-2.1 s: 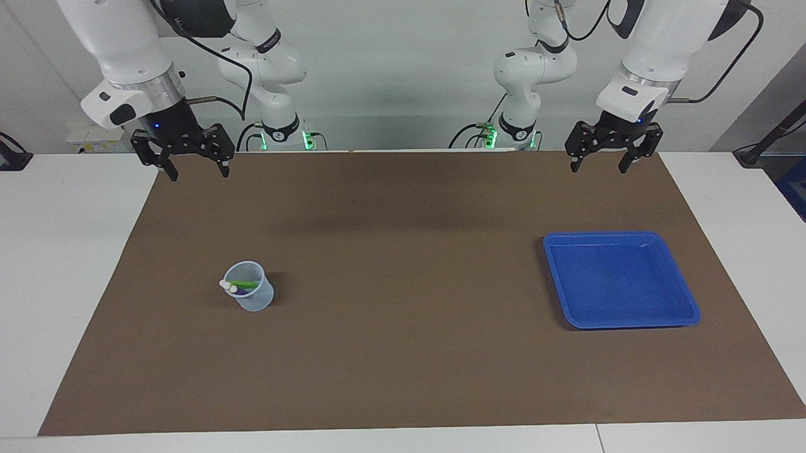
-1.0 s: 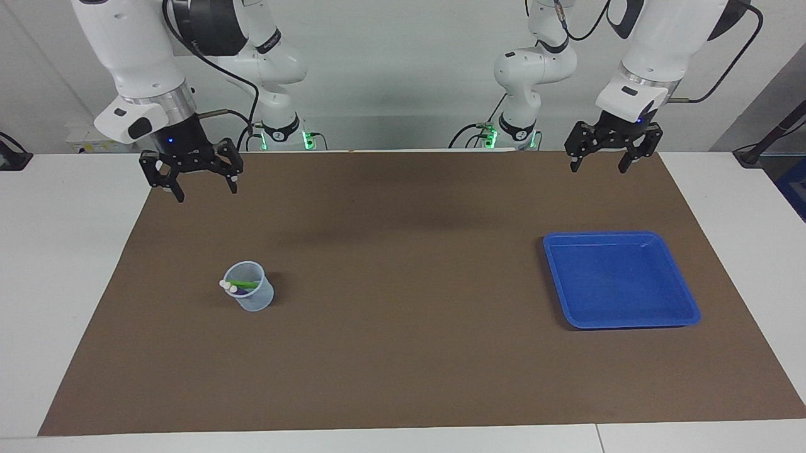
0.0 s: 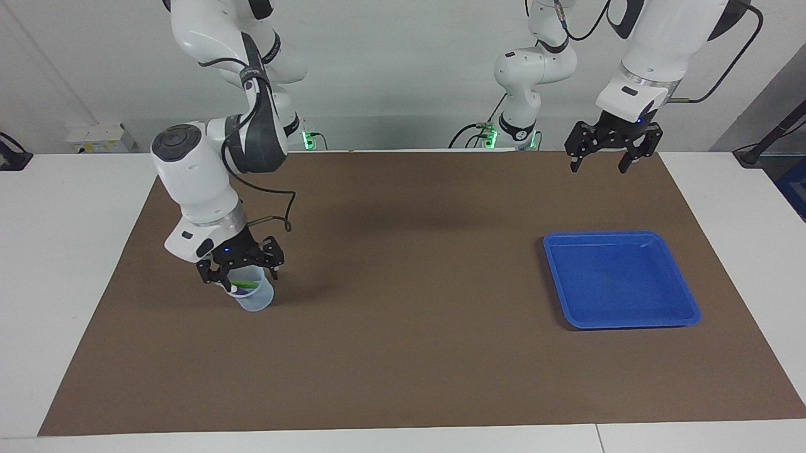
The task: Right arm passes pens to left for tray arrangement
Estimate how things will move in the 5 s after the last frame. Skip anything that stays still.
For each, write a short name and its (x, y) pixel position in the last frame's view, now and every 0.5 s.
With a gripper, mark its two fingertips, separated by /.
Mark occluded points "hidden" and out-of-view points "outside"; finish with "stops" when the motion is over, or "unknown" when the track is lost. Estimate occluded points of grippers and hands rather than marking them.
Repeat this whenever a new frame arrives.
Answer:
purple pen: (243, 292) (243, 292) (243, 292) (243, 292) (243, 292) (243, 292) (243, 292) (243, 292) (245, 293) (245, 285) (253, 252)
robot's right gripper: (231, 288)/(274, 277) (235, 295)/(277, 285) (229, 296)/(270, 285) (232, 298)/(272, 286) (232, 297)/(269, 286) (236, 296)/(260, 289) (239, 297)/(256, 291) (238, 299)/(253, 293) (243, 297)/(250, 295) (241, 290)/(249, 287) (233, 250)/(242, 247)

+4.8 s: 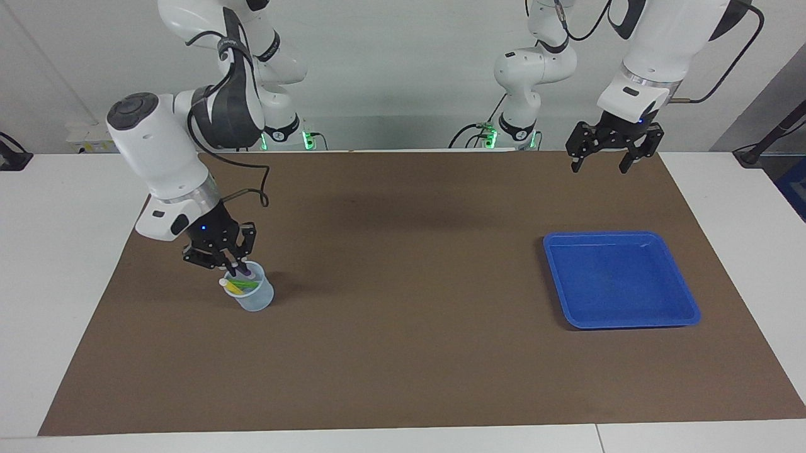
purple pen: (243, 273) (266, 225) (304, 199) (363, 185) (415, 176) (456, 169) (469, 166) stops
robot's left gripper: (577, 169)/(622, 169) (579, 173)/(623, 172) (578, 173)/(620, 173) (571, 180)/(602, 175) (552, 181)/(560, 161) (537, 181)/(529, 153) (505, 182)/(491, 152) (488, 184)/(473, 154) (472, 183)/(463, 162) (475, 180)/(469, 167) (473, 176)/(471, 171)
robot's right gripper: (236, 272)/(244, 269) (249, 218)/(258, 214) (302, 202)/(310, 199) (347, 187)/(354, 185) (396, 177)/(402, 176) (427, 170)/(431, 170) (446, 168)/(451, 168) stops

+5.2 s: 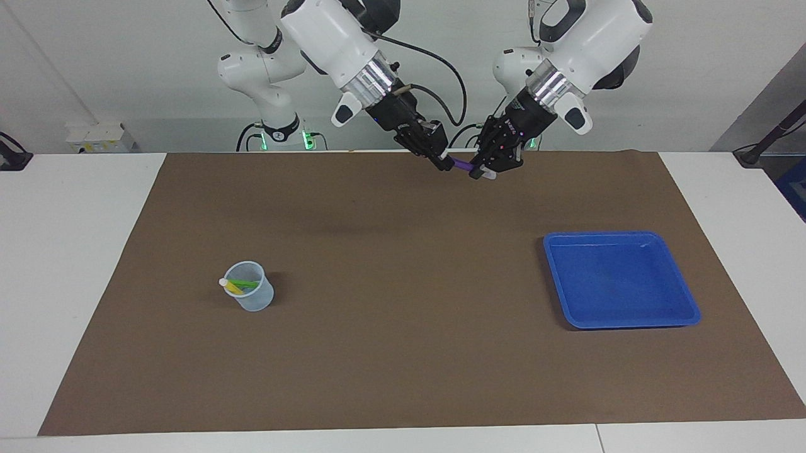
purple pen: (470, 167) (471, 167) (478, 163) (492, 152) (516, 161) (547, 188) (586, 222) (622, 252) (640, 268) (642, 271) (643, 275)
robot's left gripper: (474, 176)/(471, 171) (473, 176)/(471, 171) (487, 171)/(488, 166) (490, 161)/(493, 158) (523, 172)/(528, 170) (545, 204)/(551, 203) (589, 235)/(596, 234) (623, 261)/(630, 260) (639, 276)/(646, 276) (642, 278)/(649, 278) (642, 284)/(648, 284)
robot's right gripper: (446, 168)/(451, 168) (443, 169)/(452, 169) (414, 170)/(443, 169) (350, 192)/(388, 183) (304, 212)/(346, 197) (234, 240)/(277, 221) (220, 272)/(262, 255) (225, 293)/(265, 276) (221, 294)/(260, 276) (225, 294)/(253, 280) (237, 290)/(244, 287)

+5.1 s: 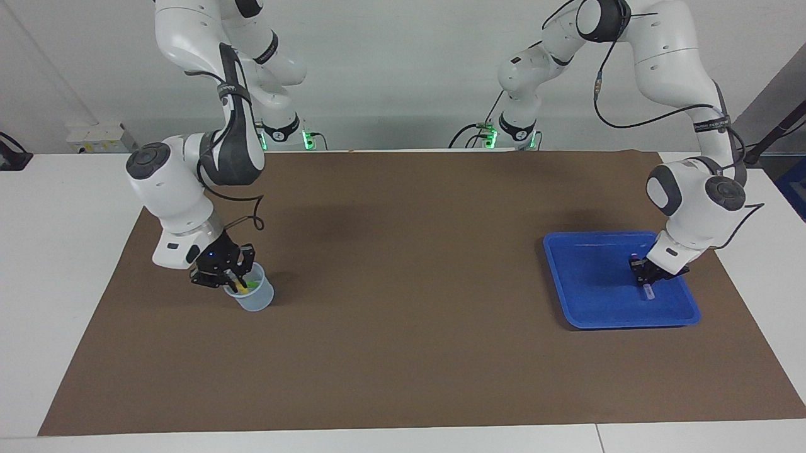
yellow pen: (242, 291) (240, 289) (236, 272) (249, 242) (282, 207) (314, 196) (343, 186) (361, 182) (385, 181) (405, 176) (412, 176)
robot's left gripper: (642, 284)/(648, 284) (637, 283)/(651, 283) (628, 280)/(664, 280) (632, 278)/(669, 280) (631, 274)/(671, 281) (606, 261)/(642, 261) (570, 248)/(596, 240) (523, 240)/(538, 220) (506, 239)/(501, 206) (489, 237)/(478, 201) (450, 223)/(440, 186)
robot's right gripper: (237, 290)/(244, 287) (234, 289)/(241, 286) (226, 270)/(234, 266) (239, 234)/(247, 229) (275, 205)/(283, 201) (301, 196)/(309, 193) (336, 182)/(343, 180) (348, 180)/(354, 179) (372, 182)/(378, 181) (394, 174)/(401, 173) (399, 175)/(405, 174)

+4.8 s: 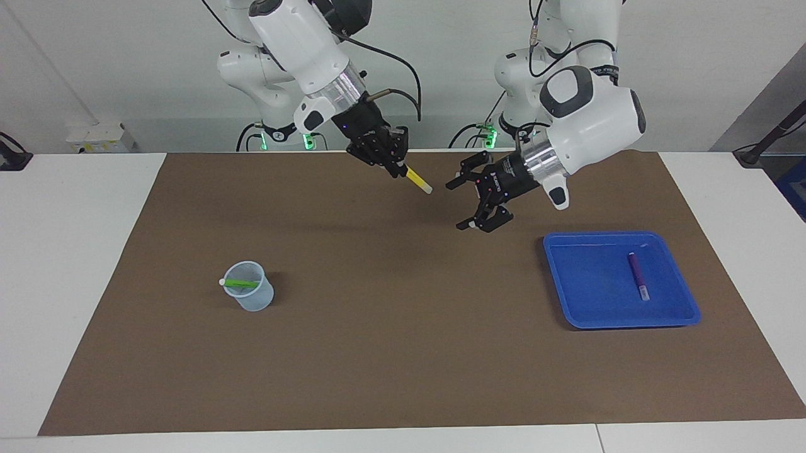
yellow pen: (412, 176) (412, 176) (412, 176) (412, 176) (411, 176) (411, 176) (421, 178) (429, 170) (469, 187) (524, 211) (558, 235)
robot's left gripper: (460, 227)/(449, 190) (427, 214)/(421, 178) (421, 205)/(416, 175) (412, 192)/(410, 177) (411, 186)/(410, 179) (413, 187)/(412, 180) (426, 188)/(426, 182) (436, 182)/(437, 176) (481, 200)/(485, 196) (524, 217)/(530, 215) (556, 238)/(563, 238)
robot's right gripper: (399, 175)/(405, 174) (398, 175)/(405, 174) (398, 176)/(405, 175) (398, 176)/(404, 175) (397, 177)/(404, 176) (395, 177)/(406, 176) (375, 175)/(410, 169) (323, 195)/(363, 183) (266, 217)/(308, 201) (228, 265)/(270, 248) (223, 296)/(262, 277)

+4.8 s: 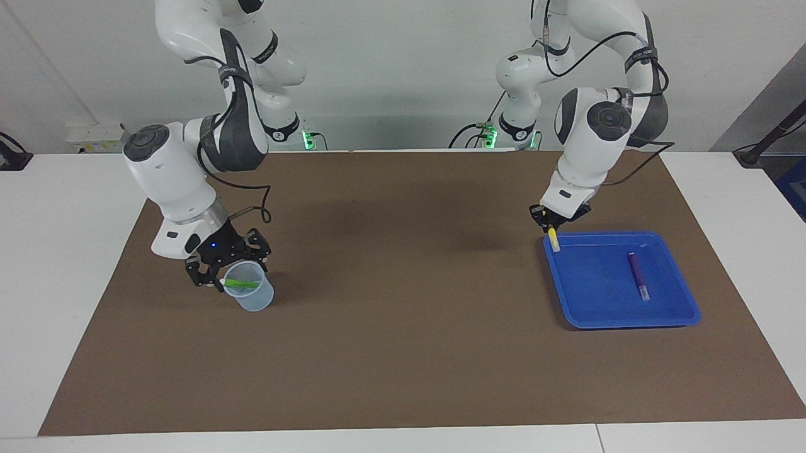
yellow pen: (550, 229) (576, 247) (599, 264) (612, 274) stops
robot's left gripper: (547, 231)/(554, 230) (577, 254)/(584, 253) (598, 271)/(605, 271) (610, 279)/(617, 278) (611, 281)/(618, 280) (611, 282)/(618, 281) (610, 282)/(617, 281) (606, 281)/(619, 280) (605, 281)/(620, 280) (598, 280)/(631, 277) (602, 280)/(636, 278)
robot's right gripper: (224, 290)/(264, 271) (214, 301)/(253, 281) (219, 301)/(254, 284) (224, 300)/(252, 286) (227, 299)/(251, 286) (228, 297)/(249, 286) (227, 295)/(250, 283) (225, 295)/(248, 283) (225, 294)/(244, 284) (232, 288)/(240, 284) (225, 290)/(246, 279)

